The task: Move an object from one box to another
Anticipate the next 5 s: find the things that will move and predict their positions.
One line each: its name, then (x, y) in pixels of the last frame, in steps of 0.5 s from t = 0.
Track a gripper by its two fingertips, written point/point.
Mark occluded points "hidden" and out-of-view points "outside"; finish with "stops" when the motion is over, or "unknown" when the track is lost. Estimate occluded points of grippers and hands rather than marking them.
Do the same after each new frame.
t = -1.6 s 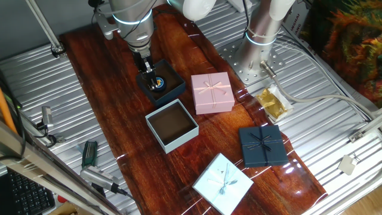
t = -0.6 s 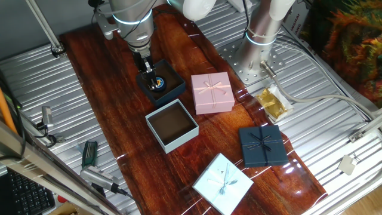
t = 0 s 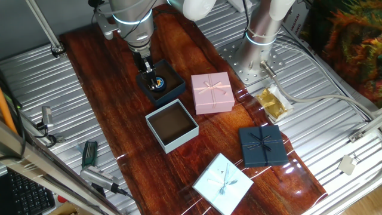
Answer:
gripper: (152, 88)/(141, 68) (152, 87)/(142, 68) (149, 83)/(144, 71) (147, 78)/(146, 77) (146, 77)/(146, 77) (150, 75)/(150, 75) (153, 72)/(153, 72) (153, 71)/(153, 71) (155, 73)/(155, 73) (157, 76)/(157, 76) (157, 76)/(157, 76)

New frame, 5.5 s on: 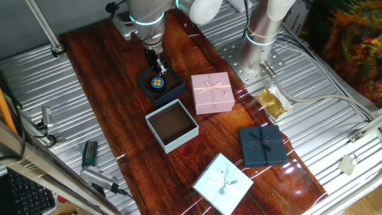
gripper: (158, 76)/(158, 76) (158, 76)/(158, 76) (157, 79)/(157, 79) (158, 78)/(157, 78) (160, 81)/(155, 76) (162, 84)/(153, 74) (163, 85)/(152, 71) (163, 85)/(153, 73) (163, 87)/(153, 74) stops

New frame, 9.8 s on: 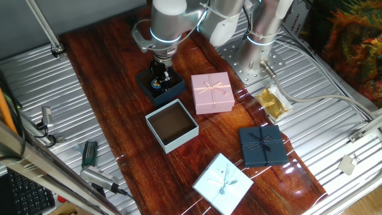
blue and black yo-yo: (158, 85) (158, 85) (158, 81) (157, 79) (157, 76) (159, 77) (159, 81) (157, 90) (155, 98) (155, 101) (155, 103)
gripper: (162, 91)/(154, 79) (161, 91)/(153, 79) (162, 86)/(154, 74) (161, 85)/(154, 72) (163, 81)/(155, 68) (164, 81)/(156, 68) (166, 88)/(157, 74) (164, 94)/(155, 80) (160, 105)/(152, 90) (160, 108)/(152, 93) (160, 108)/(152, 93)

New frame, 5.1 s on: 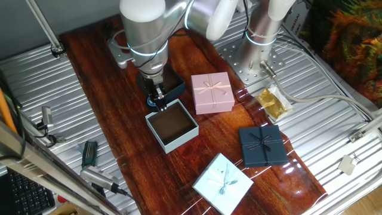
blue and black yo-yo: (155, 103) (155, 103) (155, 103) (155, 104) (157, 105) (160, 109) (166, 116) (167, 118) (169, 119) (170, 121) (170, 122)
gripper: (160, 108)/(152, 93) (160, 108)/(151, 93) (161, 107)/(151, 94) (162, 106)/(150, 94) (163, 111)/(152, 97) (169, 114)/(159, 100) (172, 122)/(163, 107) (174, 123)/(164, 109) (175, 125)/(166, 111) stops

